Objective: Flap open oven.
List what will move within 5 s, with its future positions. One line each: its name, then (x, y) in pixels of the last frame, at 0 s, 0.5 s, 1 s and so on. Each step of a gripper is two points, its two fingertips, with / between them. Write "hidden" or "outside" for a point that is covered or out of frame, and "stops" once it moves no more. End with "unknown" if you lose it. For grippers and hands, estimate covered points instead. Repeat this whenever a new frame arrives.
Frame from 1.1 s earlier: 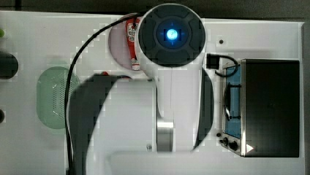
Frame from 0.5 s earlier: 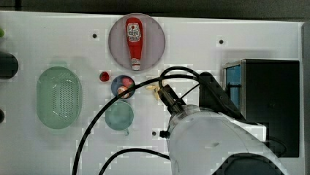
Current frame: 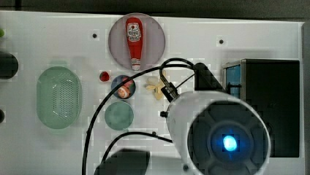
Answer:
blue oven door with black handle: (232, 101) (232, 101) (232, 101) (232, 101) (232, 101) (232, 101) (232, 101) (226, 101) (214, 100) (206, 100) (205, 100)
gripper: (186, 114)/(176, 101) (190, 115)/(182, 106) (224, 111)/(216, 106) (251, 106)/(242, 104) (247, 107)/(239, 106) (241, 106)/(233, 105) (242, 104)/(233, 104) (230, 102)/(222, 102) (209, 99)/(201, 100) (190, 103)/(184, 103) (187, 100)/(181, 100)

